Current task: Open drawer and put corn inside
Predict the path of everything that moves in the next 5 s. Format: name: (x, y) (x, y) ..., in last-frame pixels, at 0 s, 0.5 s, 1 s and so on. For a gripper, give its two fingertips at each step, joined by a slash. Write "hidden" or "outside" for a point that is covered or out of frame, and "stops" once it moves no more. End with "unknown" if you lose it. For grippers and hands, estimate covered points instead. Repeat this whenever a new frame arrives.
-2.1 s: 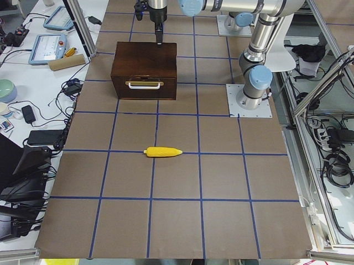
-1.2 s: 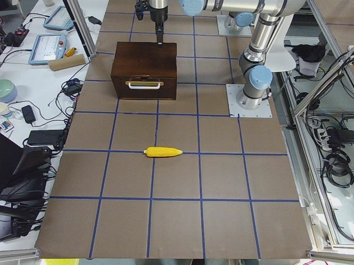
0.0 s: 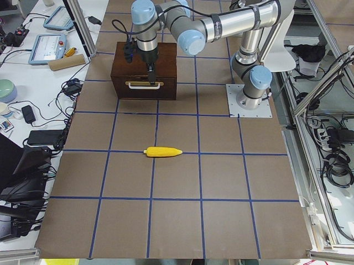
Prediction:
robot's left gripper: (153, 82)/(152, 68) (148, 98)/(147, 84) (144, 104)/(144, 90) (142, 100)/(142, 85) (142, 100)/(142, 85) (143, 101)/(143, 87) (143, 103)/(143, 88) (143, 104)/(142, 89) (143, 105)/(142, 90) (143, 109)/(143, 94) (144, 111)/(143, 96)

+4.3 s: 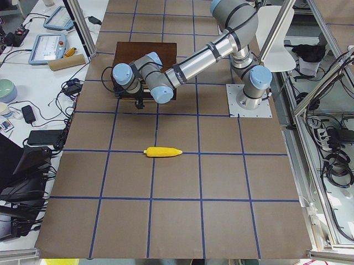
wooden drawer with white handle: (144, 86) (144, 88) (144, 90) (144, 91) stops
robot's left gripper: (143, 107)/(143, 92) (143, 110)/(143, 95) (144, 115)/(144, 100) (144, 117)/(144, 102) (145, 122)/(145, 107) (145, 122)/(144, 106) (144, 116)/(144, 100) (147, 112)/(146, 96) (152, 131)/(151, 115) (154, 146)/(153, 130) (152, 153)/(153, 137)

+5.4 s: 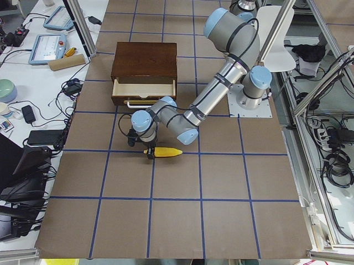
yellow corn cob: (163, 152) (163, 152) (163, 151) (163, 149) (163, 149) (162, 143) (160, 134) (154, 103) (152, 92) (150, 86) (149, 86)
robot's left gripper: (153, 156)/(154, 141) (155, 158)/(156, 143) (156, 156)/(156, 148) (156, 153)/(156, 151) (156, 153)/(156, 151) (153, 151)/(154, 149) (151, 135)/(152, 133) (145, 106)/(145, 105) (143, 88)/(143, 87) (143, 90)/(143, 88) (141, 91)/(143, 79)

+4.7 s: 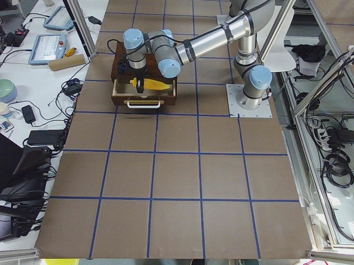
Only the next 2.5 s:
yellow corn cob: (149, 84) (148, 87) (148, 90) stops
robot's left gripper: (142, 91)/(143, 86) (142, 88)/(144, 75) (152, 70)/(154, 57) (162, 57)/(163, 44) (164, 46)/(164, 35) (165, 44)/(165, 33)

